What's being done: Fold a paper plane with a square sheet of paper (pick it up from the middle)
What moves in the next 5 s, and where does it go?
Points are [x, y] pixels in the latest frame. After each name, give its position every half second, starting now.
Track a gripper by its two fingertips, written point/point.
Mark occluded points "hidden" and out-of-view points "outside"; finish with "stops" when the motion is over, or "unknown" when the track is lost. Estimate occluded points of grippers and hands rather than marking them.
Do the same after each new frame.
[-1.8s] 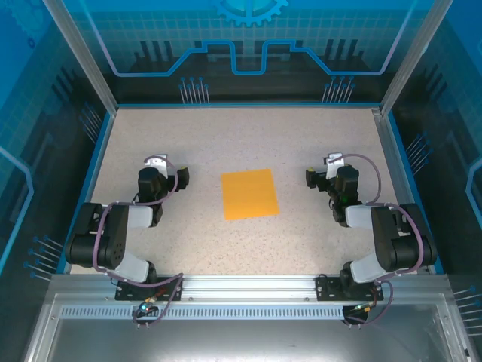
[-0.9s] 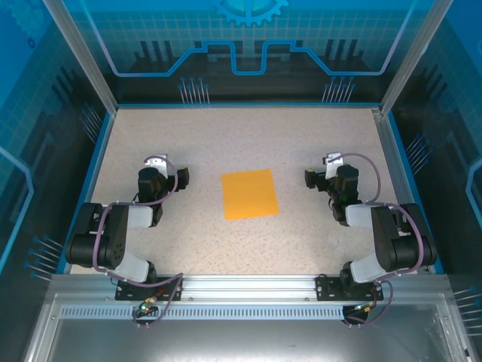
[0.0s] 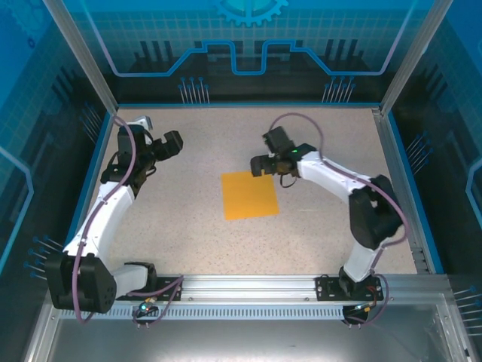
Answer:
orange sheet of paper: [249, 195] [249, 195] [259, 201] [273, 212] [276, 215] [276, 215] [277, 215] [276, 214] [262, 205] [239, 190] [248, 193]
robot's left gripper: [151, 146]/[176, 137] [153, 158]/[177, 148] [152, 161]/[177, 151] [148, 167]/[173, 155] [147, 168]/[172, 156] [147, 170]/[172, 158] [148, 171]/[173, 159] [149, 171]/[173, 159] [187, 188]/[206, 177] [203, 192]/[218, 183] [210, 192]/[224, 183]
robot's right gripper: [258, 168]/[283, 164] [235, 189]/[259, 182] [243, 201]/[267, 195] [269, 217]/[296, 213] [267, 212]/[293, 209] [264, 216]/[288, 211] [265, 216]/[286, 212] [269, 214]/[283, 212] [254, 201]/[259, 201] [239, 186]/[244, 188] [251, 189]/[263, 192]

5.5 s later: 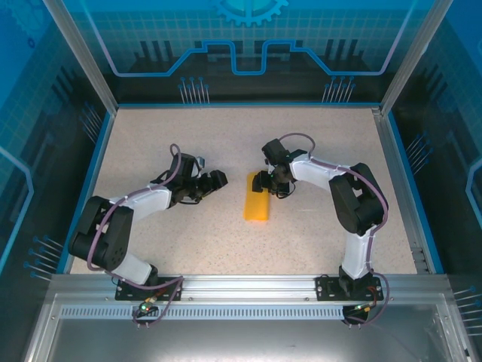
robot's left gripper: [212, 191]/[226, 182] [219, 191]/[230, 184] [231, 190]/[240, 184] [238, 190]/[245, 186] [244, 190]/[248, 188] [245, 192]/[248, 190] [247, 192]/[249, 191] [248, 197]/[249, 196] stops

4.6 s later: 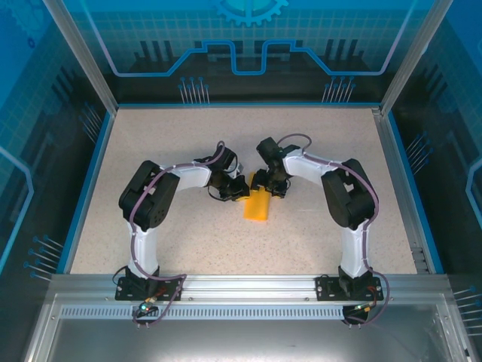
robot's right gripper: [257, 191]/[273, 196] [261, 183]/[270, 186] [259, 192]/[260, 193] [261, 194]/[262, 194] [262, 195]/[263, 196] [271, 193]/[273, 193] [258, 185]/[259, 186] [265, 187]/[266, 187] [270, 176]/[271, 176] [263, 181]/[264, 182] [274, 172]/[274, 172]

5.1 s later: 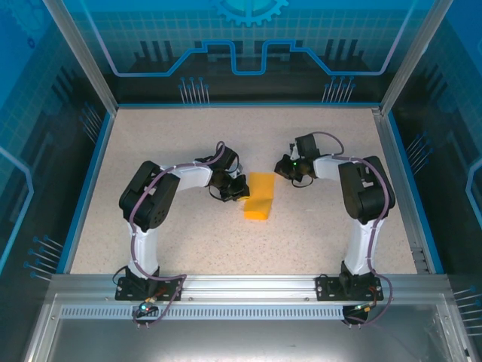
robot's left gripper: [247, 199]/[247, 199] [247, 199]/[247, 199] [247, 199]/[247, 198] [247, 199]/[247, 199] [247, 199]/[247, 199] [247, 199]/[247, 199] [247, 199]/[247, 199] [248, 198]/[248, 198] [246, 191]/[248, 190] [231, 202]/[234, 200] [253, 203]/[254, 203]
robot's right gripper: [276, 171]/[276, 171] [266, 193]/[267, 193] [263, 201]/[264, 202] [264, 206]/[264, 207] [267, 214]/[268, 215] [260, 212]/[260, 212] [266, 223]/[267, 223] [265, 200]/[266, 201] [258, 212]/[258, 212] [247, 201]/[247, 202] [267, 190]/[267, 190]

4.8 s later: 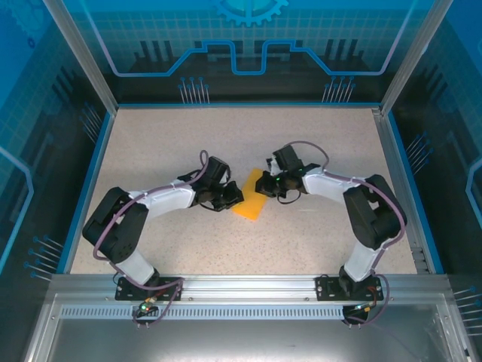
robot's left gripper: [241, 202]/[242, 201] [261, 202]/[261, 202] [260, 208]/[260, 208] [258, 210]/[258, 210] [258, 210]/[258, 210] [258, 209]/[258, 209] [258, 209]/[258, 209] [266, 199]/[267, 199] [263, 204]/[263, 204] [261, 208]/[261, 208] [257, 217]/[257, 217]
robot's right gripper: [256, 191]/[256, 191] [265, 194]/[265, 194] [262, 195]/[262, 195] [264, 195]/[264, 195] [271, 181]/[271, 181] [278, 165]/[278, 165] [265, 188]/[265, 188] stops

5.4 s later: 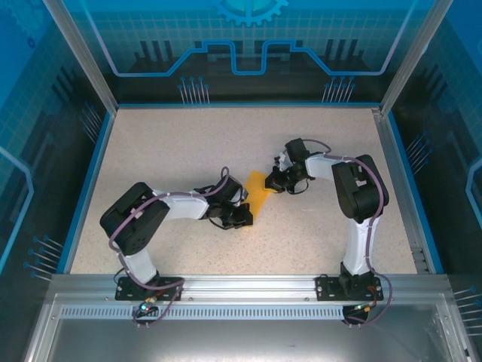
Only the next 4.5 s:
robot's left gripper: [252, 225]/[252, 225] [225, 202]/[237, 197] [200, 197]/[223, 187] [202, 201]/[224, 191] [217, 210]/[236, 198] [226, 214]/[245, 203] [227, 216]/[246, 205] [225, 214]/[245, 203] [228, 214]/[249, 205] [224, 215]/[246, 207]
robot's right gripper: [265, 190]/[265, 190] [264, 188]/[267, 189] [256, 182]/[268, 183] [245, 189]/[255, 188] [249, 178]/[260, 179] [250, 186]/[260, 188] stops

